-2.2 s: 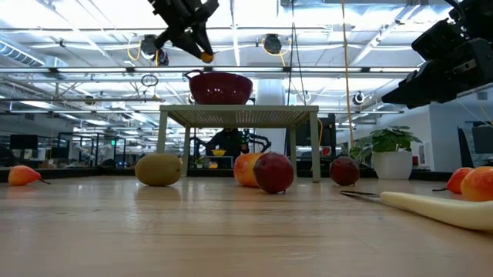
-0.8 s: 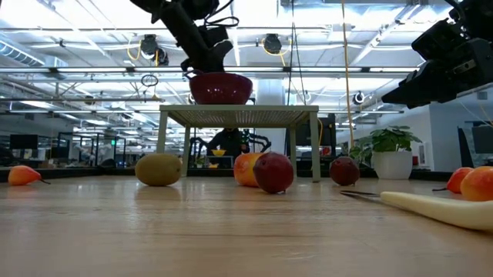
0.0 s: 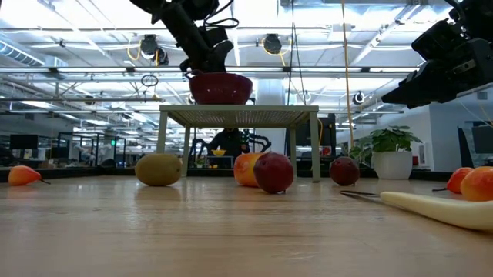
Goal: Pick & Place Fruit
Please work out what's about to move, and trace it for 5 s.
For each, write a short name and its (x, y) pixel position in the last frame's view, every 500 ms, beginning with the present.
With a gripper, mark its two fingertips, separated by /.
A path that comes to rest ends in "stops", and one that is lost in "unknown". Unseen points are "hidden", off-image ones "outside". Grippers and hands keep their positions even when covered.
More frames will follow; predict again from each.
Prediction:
robot's left gripper: (222, 86)/(229, 84) (221, 54)/(228, 50) (211, 26)/(215, 21) (179, 25)/(179, 24) (105, 49)/(105, 49) (54, 95)/(54, 95) (44, 119)/(45, 122) (24, 132)/(19, 143) (13, 136)/outside (47, 148)/(51, 150) (38, 147)/(53, 148)

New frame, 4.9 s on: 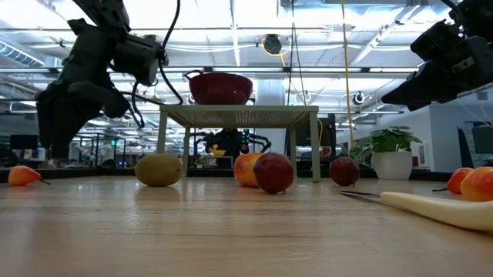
red-orange pear: (24, 175) (24, 175) (24, 175) (24, 175) (24, 175) (24, 175) (26, 175) (35, 171) (59, 147) (79, 116) (140, 77)
robot's left gripper: (40, 148)/(53, 150) (34, 146)/(47, 149) (6, 141)/(17, 146) (24, 159)/(33, 172) (2, 169)/(8, 184) (22, 180)/(24, 190) (29, 185)/(29, 190) (33, 180)/(35, 184) (50, 148)/(53, 152) (53, 123)/(54, 122) (150, 93)/(154, 74)

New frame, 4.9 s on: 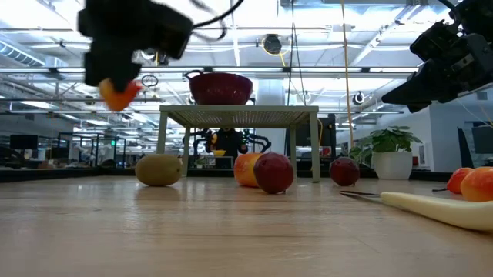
red-orange pear: (119, 93) (223, 13) (248, 12) hidden hidden hidden hidden (224, 12) (214, 48) (211, 56) (215, 57)
robot's left gripper: (121, 108)/(124, 93) (229, 26)/outside (264, 16)/outside outside outside outside outside (225, 19)/(231, 9) (212, 55)/(219, 50) (209, 57)/(215, 54) (219, 73)/(225, 72)

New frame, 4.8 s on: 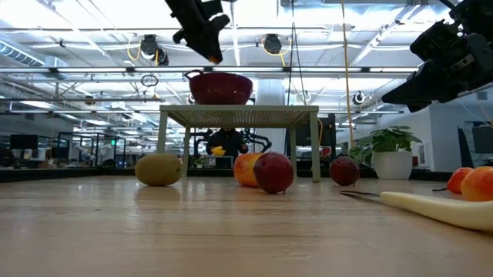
robot's left gripper: (216, 61)/(221, 60) (225, 84)/(229, 84) (220, 90)/(224, 89) (221, 90)/(225, 89) (221, 92)/(226, 91) (221, 96)/(225, 95) (221, 95)/(228, 93) (229, 65)/(235, 61) (247, 35)/(254, 27) (257, 26)/(265, 14) (279, 26)/(289, 8)
robot's right gripper: (383, 102)/(383, 102) (383, 102)/(383, 102) (383, 102)/(383, 102) (383, 102)/(383, 102) (383, 102)/(383, 102) (383, 102)/(383, 102) (383, 102)/(383, 102) (383, 102)/(383, 102) (383, 102)/(383, 102) (387, 99)/(387, 100) (413, 111)/(413, 111)

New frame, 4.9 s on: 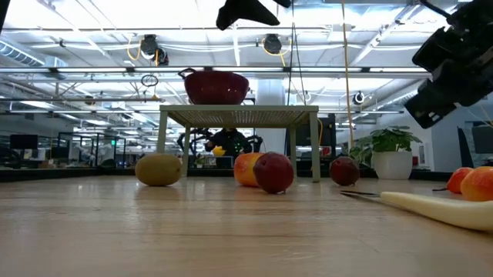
robot's left gripper: (277, 23)/(286, 6) (278, 35)/(288, 17) (230, 42)/(233, 26) (170, 43)/(170, 28) (141, 52)/(139, 37) (137, 59)/(133, 45) stops
robot's right gripper: (408, 109)/(407, 109) (414, 110)/(414, 110) (411, 110)/(410, 111) (398, 107)/(398, 108) (389, 84)/(389, 85) (430, 87)/(429, 88) (475, 112)/(474, 112) (476, 116)/(475, 117) (472, 114)/(470, 117) (456, 117)/(451, 124) (471, 142)/(469, 143)

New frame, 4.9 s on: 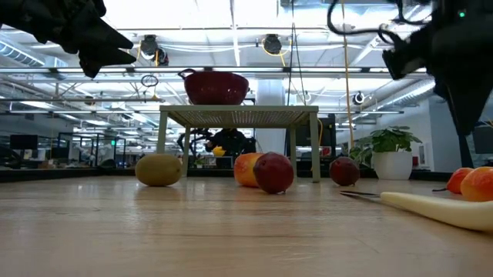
red-orange pear: (465, 181) (465, 181) (465, 181) (465, 181) (464, 181) (447, 160) (392, 92) (347, 36) hidden (300, 1) (278, 17)
robot's right gripper: (467, 135)/(465, 137) (467, 163)/(465, 164) (473, 190)/(470, 189) (473, 196)/(469, 195) (468, 195)/(466, 195) (456, 178)/(456, 182) (388, 86)/(387, 104) outside/(311, 10) outside outside (272, 11)/(274, 20)

